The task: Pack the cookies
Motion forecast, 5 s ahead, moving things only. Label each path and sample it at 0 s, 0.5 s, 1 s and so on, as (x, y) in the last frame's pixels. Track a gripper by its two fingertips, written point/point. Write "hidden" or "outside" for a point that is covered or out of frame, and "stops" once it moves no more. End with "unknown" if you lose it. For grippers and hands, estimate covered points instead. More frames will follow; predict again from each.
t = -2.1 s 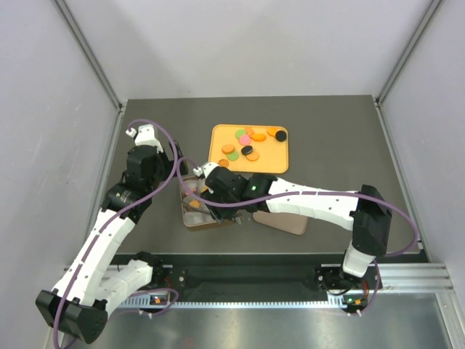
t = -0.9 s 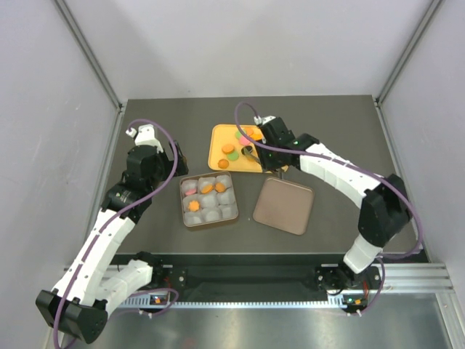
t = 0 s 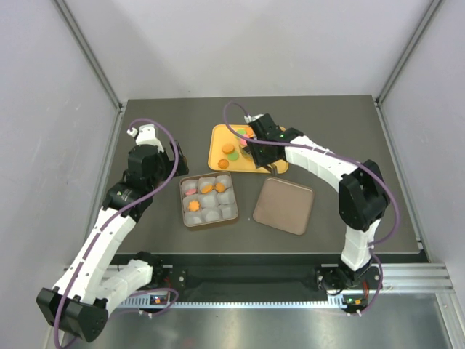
metal tongs: (259, 157) (259, 155) (259, 153) (251, 163) (237, 182) (231, 193) (228, 202) (227, 206) (227, 207) (226, 206) (246, 179)
black sandwich cookie: (247, 150) (248, 148) (248, 144) (236, 152) (216, 169) (210, 181) (209, 192) (209, 198) (209, 198) (210, 200) (211, 202)
robot's right gripper: (258, 164)/(268, 160) (259, 161)/(267, 158) (259, 159)/(267, 156) (262, 156)/(269, 153) (240, 185)/(247, 180) (230, 205)/(236, 200) (230, 209)/(236, 204) (229, 212)/(236, 206) (228, 212)/(236, 205) (227, 211)/(236, 204) (239, 194)/(249, 188)

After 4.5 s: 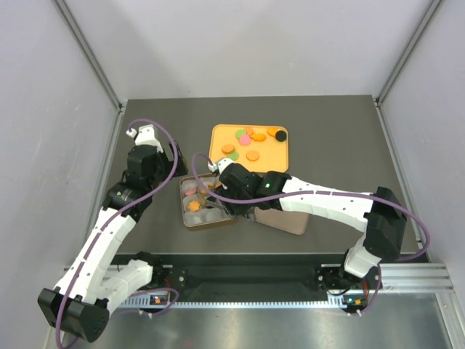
metal tongs: (226, 206) (248, 176) (263, 164) (264, 163) (264, 162) (264, 161) (264, 161) (266, 156) (246, 178) (244, 197) (244, 204)
round orange cookie: (252, 156) (252, 156) (252, 156) (252, 156) (252, 156) (253, 154) (254, 153) (254, 146) (226, 165) (225, 186) (225, 193)
robot's right gripper: (227, 211)/(236, 204) (242, 190)/(252, 184) (268, 166)/(279, 163) (264, 172)/(275, 168) (264, 169)/(274, 166) (265, 167)/(275, 164) (267, 168)/(274, 165) (268, 162)/(275, 159) (247, 176)/(254, 172) (247, 204)/(253, 200) (246, 210)/(253, 205)

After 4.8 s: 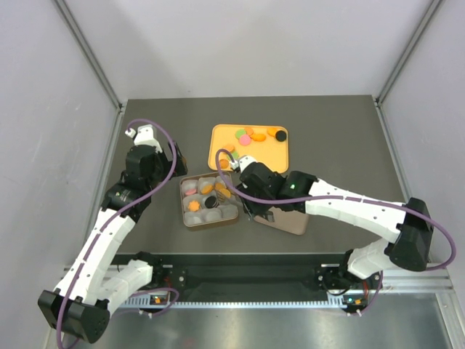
metal tongs: (245, 204) (242, 206) (241, 207) (242, 207) (242, 207) (242, 206) (250, 184) (256, 160) (250, 153) (241, 154) (239, 155)
robot's right gripper: (246, 209)/(253, 205) (245, 212)/(252, 207) (245, 213)/(251, 208) (245, 213)/(252, 207) (245, 213)/(254, 207) (245, 212)/(254, 205) (243, 200)/(253, 193) (266, 162)/(277, 159) (246, 158)/(256, 154) (240, 158)/(250, 153) (239, 161)/(247, 158)

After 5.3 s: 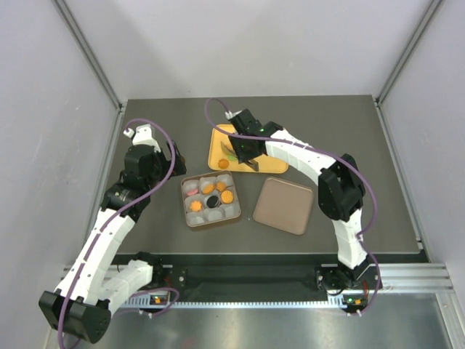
metal tongs: (239, 155) (243, 146) (239, 161) (230, 193) (222, 211) (219, 219) (217, 220) (220, 220) (225, 209) (231, 197) (252, 160)
round orange cookie: (228, 147) (232, 137) (222, 148) (208, 182) (200, 201) (196, 209) (196, 212) (198, 216) (199, 218) stops
robot's right gripper: (240, 161)/(247, 157) (243, 152)/(250, 149) (242, 164)/(249, 160) (233, 208)/(240, 203) (224, 220)/(230, 215) (222, 224)/(228, 219) (220, 225)/(227, 219) (221, 227)/(229, 221) (220, 227)/(229, 220) (223, 220)/(232, 213) (256, 166)/(266, 163)

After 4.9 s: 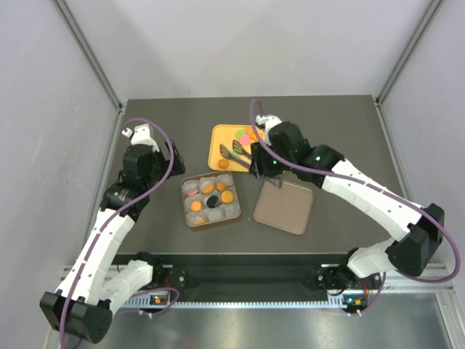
metal tongs: (251, 163) (258, 146) (255, 143) (255, 146) (255, 148) (257, 147) (258, 154) (243, 197) (238, 215) stops
round pink cookie: (245, 140) (245, 140) (245, 140) (245, 140) (246, 139) (247, 136) (243, 143) (222, 187) (214, 206) (215, 209) (215, 211)
robot's right gripper: (251, 171)/(261, 167) (257, 151)/(266, 148) (254, 148)/(264, 145) (254, 153)/(264, 150) (255, 154)/(263, 151) (257, 152)/(264, 150) (261, 154)/(268, 152) (242, 204)/(248, 199) (241, 218)/(247, 213) (241, 222)/(247, 217) (240, 223)/(247, 217)

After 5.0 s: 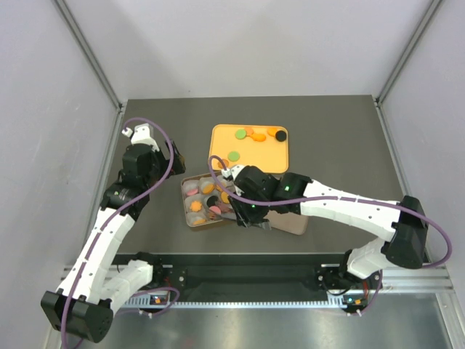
metal tongs: (238, 218) (238, 218) (239, 210) (254, 160) (251, 152) (247, 155) (244, 158) (245, 159) (247, 158) (250, 153) (254, 147)
round green cookie: (233, 156) (233, 156) (233, 156) (233, 156) (233, 156) (233, 156) (233, 156) (234, 155) (237, 153) (240, 148) (242, 137)
robot's right gripper: (240, 223)/(247, 217) (239, 224)/(247, 217) (242, 215)/(250, 209) (261, 156)/(272, 152) (251, 159)/(261, 155) (246, 162)/(257, 158) (244, 164)/(254, 159) (245, 166)/(254, 162) (246, 165)/(253, 162) (251, 159)/(258, 156) (254, 152)/(262, 149)

